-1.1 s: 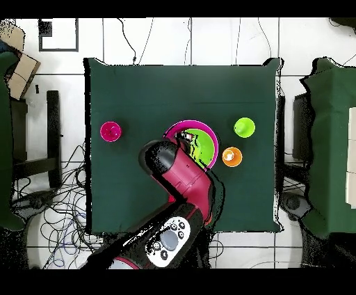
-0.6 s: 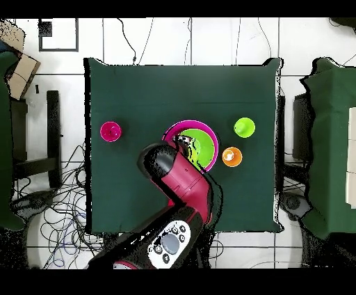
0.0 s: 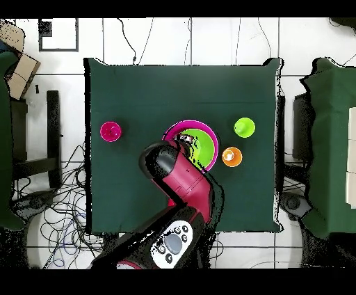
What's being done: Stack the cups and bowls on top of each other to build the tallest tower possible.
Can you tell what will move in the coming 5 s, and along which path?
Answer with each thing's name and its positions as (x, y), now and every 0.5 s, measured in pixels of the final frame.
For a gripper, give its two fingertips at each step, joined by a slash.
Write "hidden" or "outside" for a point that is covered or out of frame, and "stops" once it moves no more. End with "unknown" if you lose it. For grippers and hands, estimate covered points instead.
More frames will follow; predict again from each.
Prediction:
gripper: (192, 147)/(192, 147) (195, 147)/(195, 147) (195, 147)/(195, 147) (194, 147)/(194, 147) (192, 146)/(192, 146) (191, 146)/(191, 146) (193, 141)/(191, 150) (193, 138)/(190, 149) (192, 138)/(190, 150) (194, 142)/(192, 154) (192, 143)/(190, 155)

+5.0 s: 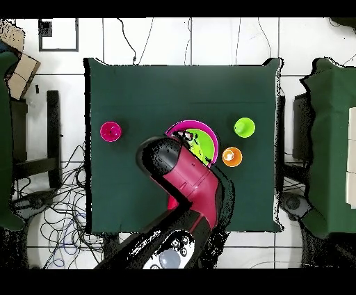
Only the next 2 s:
gripper: (192, 140)/(190, 152) (194, 133)/(192, 145) (195, 124)/(194, 137) (204, 130)/(202, 143) (204, 132)/(202, 144)

